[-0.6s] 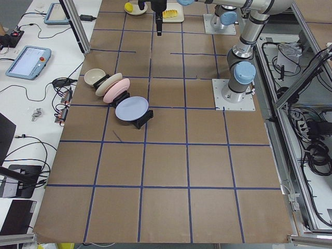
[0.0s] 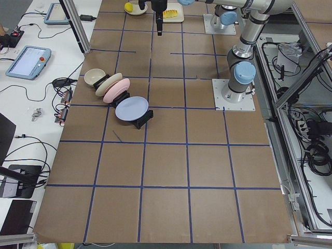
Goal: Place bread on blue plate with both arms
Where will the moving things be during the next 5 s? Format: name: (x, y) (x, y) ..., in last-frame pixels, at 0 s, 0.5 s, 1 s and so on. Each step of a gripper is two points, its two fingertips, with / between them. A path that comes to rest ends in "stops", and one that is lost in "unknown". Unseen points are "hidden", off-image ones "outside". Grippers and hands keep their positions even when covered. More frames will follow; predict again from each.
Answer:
blue plate: (132, 108) (132, 108) (132, 108) (132, 108) (132, 108) hidden hidden hidden (144, 88) (156, 60) (153, 45)
left gripper: (159, 36)/(159, 34) (150, 62)/(152, 61) (141, 89)/(144, 88) (130, 114)/(135, 113) (121, 125)/(124, 125) (120, 125)/(123, 124) (120, 124)/(122, 122) (125, 114)/(127, 112) (130, 103)/(132, 101) (145, 73)/(146, 70) (144, 55)/(145, 52)
right gripper: outside outside outside (165, 6)/(165, 3) (167, 12)/(167, 8) (168, 13)/(168, 10) (169, 15)/(169, 12) outside outside outside outside

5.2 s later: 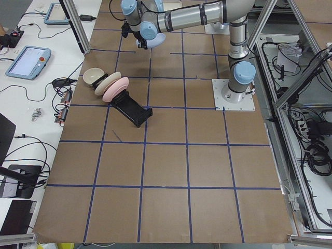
blue plate: (153, 40) (151, 46) (150, 51) stops
yellow bread: hidden hidden (152, 11) (150, 19) (149, 31) (148, 41) (148, 46) (148, 48) stops
left gripper: (144, 49)/(144, 46) (142, 53)/(143, 51) (141, 58)/(141, 55) (142, 53)/(142, 49) (147, 40)/(147, 37) (151, 30)/(151, 28) (151, 31)/(151, 29) (151, 33)/(151, 31) (152, 36)/(152, 34) (152, 39)/(152, 37) (153, 41)/(153, 38)
right gripper: outside outside (150, 12)/(150, 9) (149, 20)/(149, 17) (148, 33)/(148, 29) (147, 43)/(147, 39) (147, 47)/(147, 43) (146, 43)/(146, 40) (143, 34)/(143, 31) (141, 26)/(141, 23) (139, 21)/(139, 18)

